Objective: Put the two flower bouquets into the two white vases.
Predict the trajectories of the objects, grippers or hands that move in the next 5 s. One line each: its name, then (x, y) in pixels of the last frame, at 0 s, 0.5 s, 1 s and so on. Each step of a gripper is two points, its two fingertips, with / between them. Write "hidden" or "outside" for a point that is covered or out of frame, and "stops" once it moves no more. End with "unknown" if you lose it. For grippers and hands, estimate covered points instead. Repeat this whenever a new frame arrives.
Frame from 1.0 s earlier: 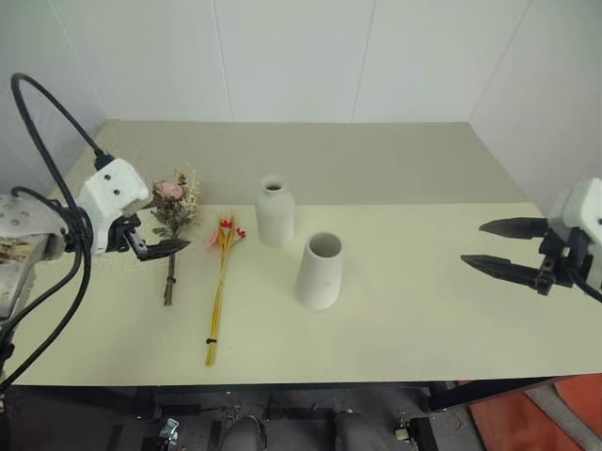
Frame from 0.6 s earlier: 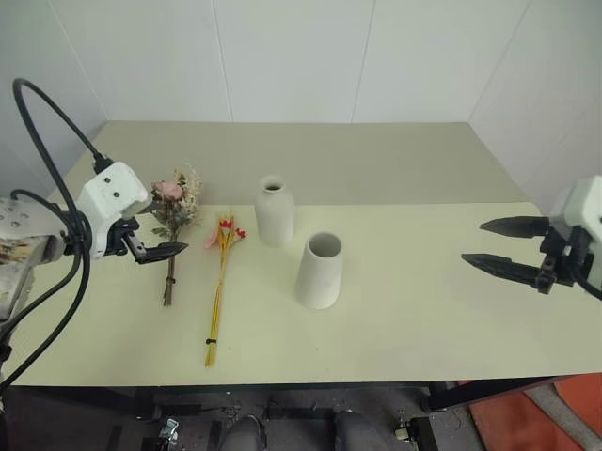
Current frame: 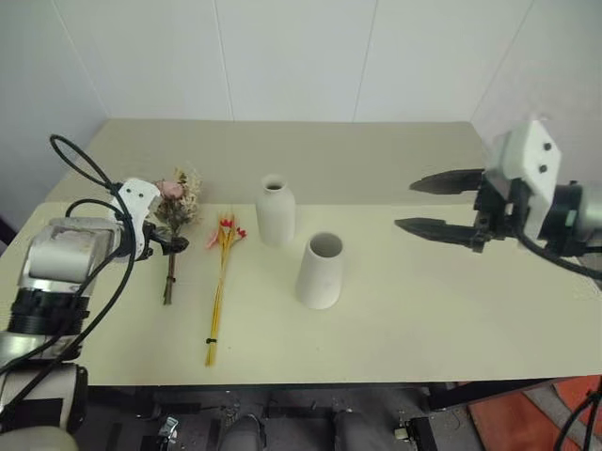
pink rose and dried foliage bouquet: (175, 222) (179, 220) (184, 206) (144, 65) (202, 45) (245, 58) (296, 85) (298, 117) stops
left gripper: (188, 243)/(164, 228) (186, 247)/(164, 240) (183, 231)/(176, 228) (179, 98)/(173, 97) (234, 70)/(229, 69) (271, 101)/(266, 101) (308, 125)/(292, 120) (296, 165)/(261, 153) (266, 230)/(234, 220) (254, 273)/(222, 265) (237, 280)/(225, 276)
right gripper: (394, 222)/(409, 187) (385, 229)/(399, 196) (390, 225)/(405, 194) (396, 228)/(413, 198) (404, 229)/(425, 199) (406, 231)/(428, 201) (409, 229)/(430, 199) (421, 228)/(443, 199) (444, 233)/(465, 205) (455, 234)/(475, 207) (456, 239)/(477, 212)

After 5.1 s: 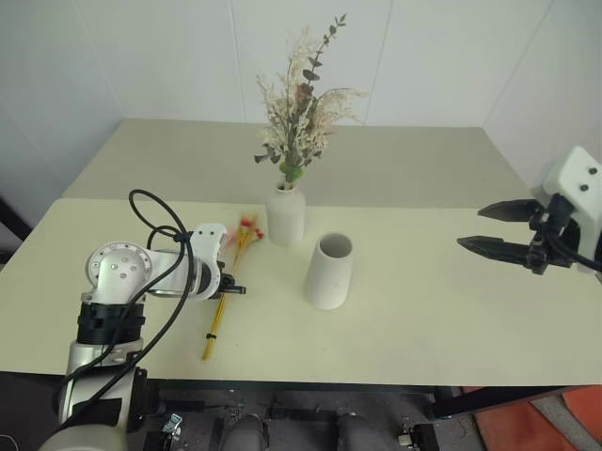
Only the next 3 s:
yellow wheat bouquet with red flowers: (230, 277) (183, 143) (259, 97) (367, 105) (369, 192) (376, 195) (378, 195)
left gripper: (233, 280)/(226, 277) (204, 169)/(198, 165) (272, 143)/(269, 139) (365, 164)/(363, 160) (341, 210)/(333, 180) (253, 228)/(237, 189) (191, 260)/(180, 210)
right gripper: (456, 241)/(477, 213) (485, 249)/(503, 217) (495, 270)/(514, 236) (500, 286)/(522, 252) (501, 280)/(523, 248) (496, 273)/(515, 243) (488, 283)/(510, 241)

